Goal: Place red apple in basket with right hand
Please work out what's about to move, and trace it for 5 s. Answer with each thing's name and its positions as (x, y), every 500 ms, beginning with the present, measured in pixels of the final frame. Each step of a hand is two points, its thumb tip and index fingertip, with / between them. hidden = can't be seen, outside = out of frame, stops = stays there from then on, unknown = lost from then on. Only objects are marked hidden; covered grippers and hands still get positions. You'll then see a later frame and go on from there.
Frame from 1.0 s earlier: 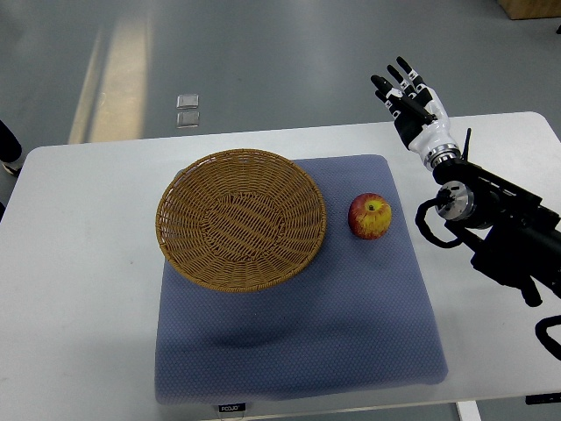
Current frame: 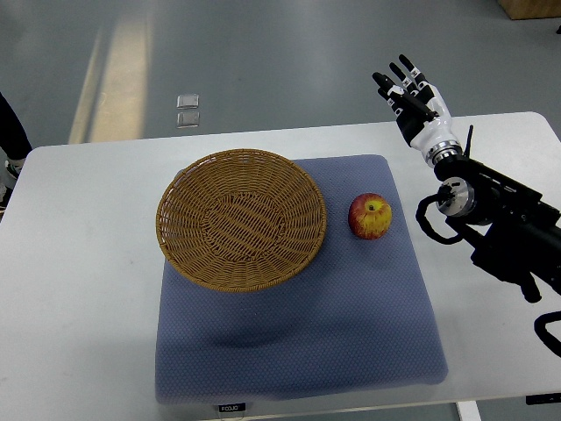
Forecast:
red apple: (369, 216) (369, 216) (369, 216) (369, 216) (369, 216) (369, 216) (369, 216) (369, 216) (369, 215) (366, 202) (339, 165)
black and white robot hand: (375, 76)/(380, 90) (387, 66)/(391, 80) (386, 76)/(385, 76) (377, 101)/(368, 76) (373, 151)/(345, 100) (380, 193)/(338, 142) (387, 222)/(337, 181) (387, 236)/(336, 201) (381, 236)/(338, 207) (375, 220)/(340, 197) (348, 183)/(312, 159)

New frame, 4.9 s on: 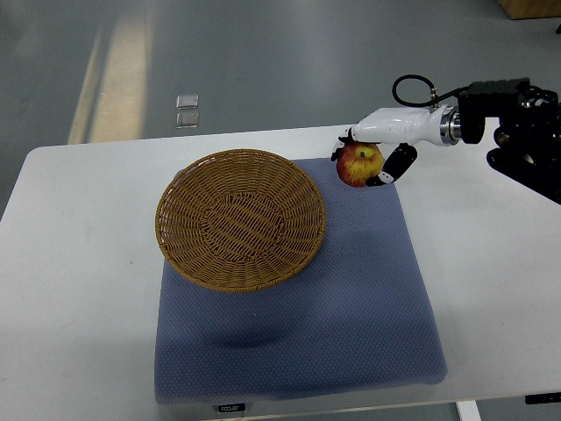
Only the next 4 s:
red apple: (359, 164) (258, 167) (227, 227) (233, 223) (239, 218) stops
black and white robot hand: (368, 182)/(333, 159) (269, 185)/(228, 162) (238, 245)/(200, 224) (245, 228)/(201, 195) (251, 210)/(201, 167) (272, 162)/(239, 120) (316, 72)/(330, 45) (363, 66)/(378, 80) (370, 64)/(369, 87)

